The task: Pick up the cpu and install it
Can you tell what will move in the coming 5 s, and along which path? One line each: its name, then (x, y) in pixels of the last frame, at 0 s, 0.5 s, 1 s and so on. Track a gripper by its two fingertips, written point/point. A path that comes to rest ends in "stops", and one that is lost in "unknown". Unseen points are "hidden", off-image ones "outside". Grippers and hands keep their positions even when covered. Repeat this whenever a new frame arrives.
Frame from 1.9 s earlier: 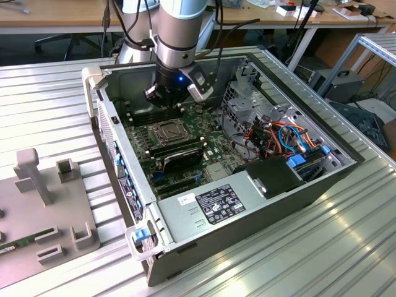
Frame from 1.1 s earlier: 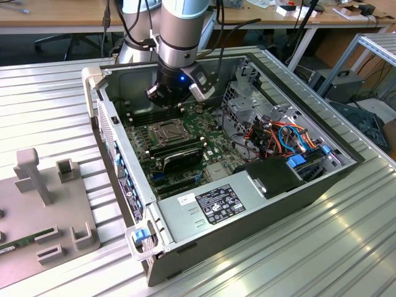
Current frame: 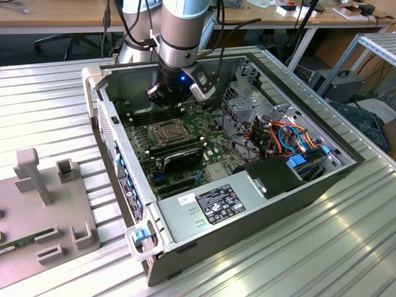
gripper: (170, 112)/(170, 112) (171, 113)/(171, 113) (173, 117)/(172, 117) (173, 118)/(173, 118) (171, 119)/(171, 119) (172, 120)/(171, 120) stops

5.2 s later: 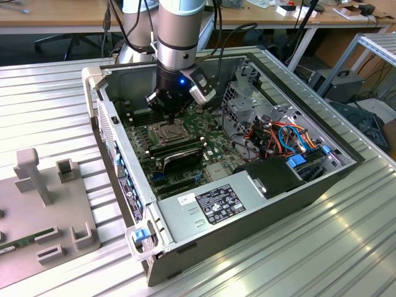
gripper: (171, 122)/(170, 122) (171, 121)/(170, 121) (171, 121)/(171, 121) (173, 120)/(173, 120) (175, 120)/(175, 120) (175, 120)/(175, 120) (176, 121)/(176, 121) (177, 122)/(177, 122) (179, 122)/(179, 123) (181, 124)/(180, 124) (182, 125)/(182, 125)

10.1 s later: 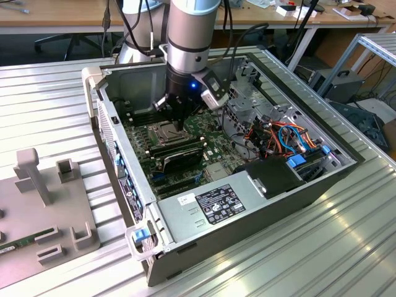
gripper: (179, 128)/(179, 128) (179, 128)/(179, 128) (179, 128)/(179, 129) (175, 129)/(175, 130) (172, 131)/(171, 131) (170, 131)/(170, 131) (171, 130)/(170, 130) (171, 126)/(171, 126) (172, 125)/(172, 125) (174, 128)/(174, 128) (174, 128)/(174, 129)

